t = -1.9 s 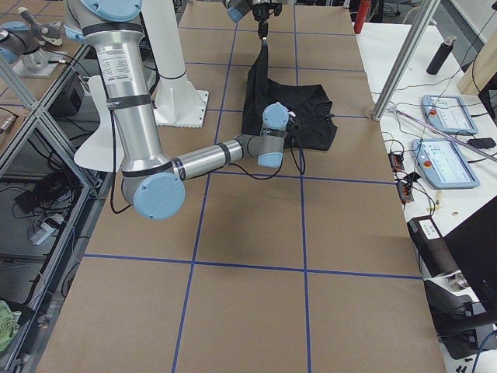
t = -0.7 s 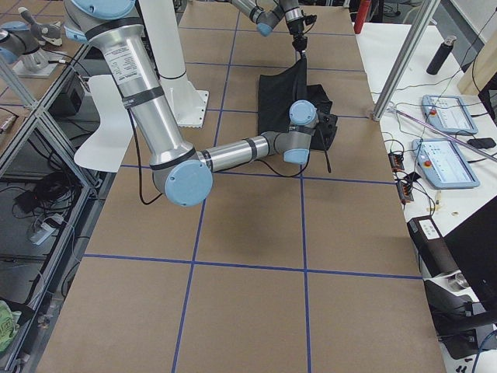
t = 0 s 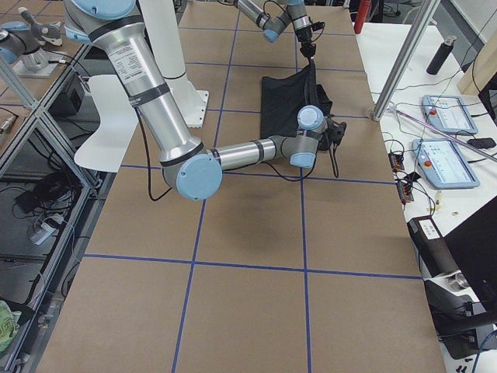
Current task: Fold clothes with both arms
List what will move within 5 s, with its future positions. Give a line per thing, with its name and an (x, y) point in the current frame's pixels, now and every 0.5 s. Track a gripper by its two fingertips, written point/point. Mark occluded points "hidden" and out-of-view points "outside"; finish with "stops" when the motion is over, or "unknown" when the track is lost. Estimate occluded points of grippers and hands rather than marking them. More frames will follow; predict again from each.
black garment: (294, 110) (296, 111) (297, 111) (297, 109) (297, 109) (298, 110) (298, 111) (299, 114) stops
robot's left gripper: (312, 65)/(312, 65) (314, 67)/(314, 67) (314, 67)/(315, 67) (317, 67)/(317, 67) (319, 67)/(319, 67) (319, 67)/(319, 67) (318, 68)/(319, 68) (317, 68)/(320, 68) (315, 64)/(323, 63) (317, 58)/(325, 56) (316, 55)/(325, 52)
robot's right gripper: (325, 135)/(324, 135) (330, 140)/(330, 141) (334, 140)/(334, 140) (335, 134)/(335, 134) (334, 134)/(333, 135) (331, 140)/(331, 141) (330, 143)/(329, 143) (329, 143)/(329, 145) (329, 132)/(324, 146) (314, 127)/(307, 145) (287, 123)/(278, 140)

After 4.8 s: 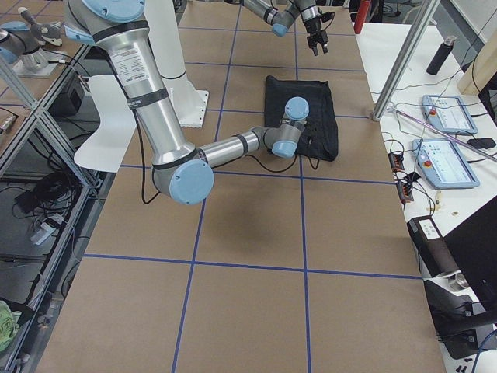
black garment: (301, 118) (301, 118) (301, 118) (301, 118) (301, 118) (301, 118) (301, 118) (301, 118) (301, 118) (297, 118) (288, 117)
robot's left gripper: (317, 56)/(325, 53) (316, 53)/(324, 50) (315, 52)/(323, 48) (315, 51)/(323, 47) (316, 49)/(324, 45) (317, 48)/(325, 44) stops
robot's right gripper: (295, 123)/(287, 141) (282, 126)/(272, 142) (282, 134)/(272, 148) (280, 139)/(270, 153) (279, 141)/(270, 152) (278, 144)/(272, 151) (276, 144)/(272, 149) (279, 141)/(269, 153) (276, 141)/(266, 153) (274, 145)/(269, 151) (273, 141)/(273, 141)

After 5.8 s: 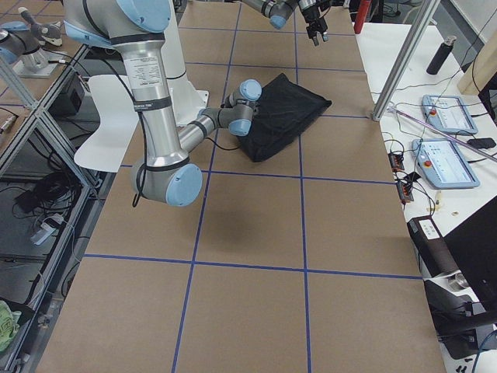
black garment: (274, 116) (265, 114) (256, 113) (256, 113) (256, 113) (256, 113) (256, 113) (256, 113) (256, 113) (263, 113) (272, 114)
robot's left gripper: (317, 46)/(325, 42) (316, 47)/(324, 43) (312, 50)/(319, 47) (287, 64)/(293, 63) (281, 71)/(287, 73) (281, 71)/(287, 75) (278, 76)/(283, 80) (279, 78)/(283, 81) (282, 79)/(282, 79) (293, 81)/(293, 81) (316, 87)/(316, 87)
robot's right gripper: (225, 112)/(225, 113) (204, 97)/(203, 98) (219, 86)/(215, 97) (253, 80)/(246, 98) (264, 80)/(257, 98) (267, 83)/(259, 101) (270, 85)/(262, 103) (271, 87)/(263, 104) (272, 88)/(264, 106) (273, 90)/(264, 107) (276, 90)/(268, 108)

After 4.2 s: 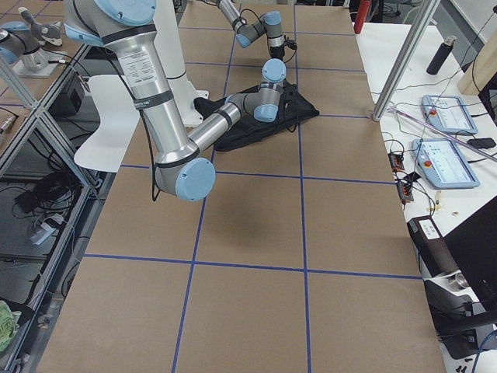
black garment: (256, 113) (266, 113) (275, 114) (280, 115) stops
robot's left gripper: (282, 79)/(282, 79) (301, 84)/(301, 84) (322, 87)/(322, 87) (331, 88)/(331, 88) (332, 81)/(336, 83) (323, 64)/(327, 66) (309, 51)/(311, 52) (305, 48)/(307, 49) stops
robot's right gripper: (272, 89)/(264, 106) (274, 90)/(265, 107) (277, 90)/(268, 108) (278, 91)/(270, 108) (280, 91)/(273, 110) (291, 99)/(286, 117) (297, 100)/(294, 116) (258, 98)/(256, 111) (242, 105)/(242, 115) (242, 114)/(243, 123) (240, 118)/(242, 127)

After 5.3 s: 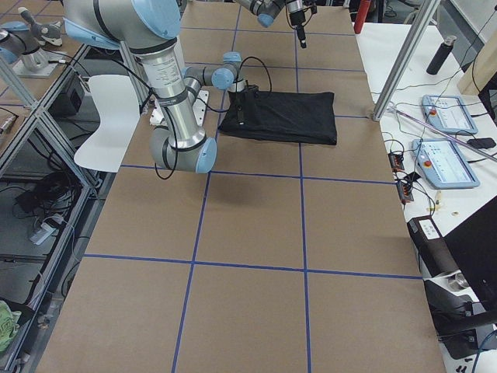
robot's right gripper: (240, 121)/(243, 129) (241, 125)/(243, 133) (241, 126)/(243, 135) (243, 128)/(245, 136) (244, 134)/(247, 142) (244, 130)/(248, 139) (236, 121)/(240, 130) (233, 121)/(237, 130) (232, 124)/(237, 133) (233, 126)/(237, 135) (235, 128)/(239, 137)

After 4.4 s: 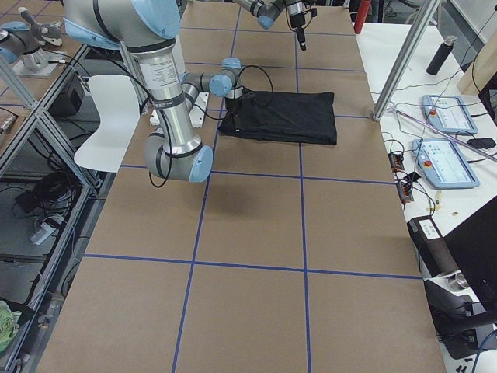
robot's right gripper: (233, 126)/(237, 135) (235, 128)/(239, 137) (238, 133)/(241, 142) (241, 134)/(244, 144) (249, 121)/(251, 133) (257, 114)/(260, 125) (267, 114)/(271, 124) (274, 122)/(278, 131) (276, 130)/(280, 139) (278, 130)/(282, 140) (270, 124)/(274, 134)

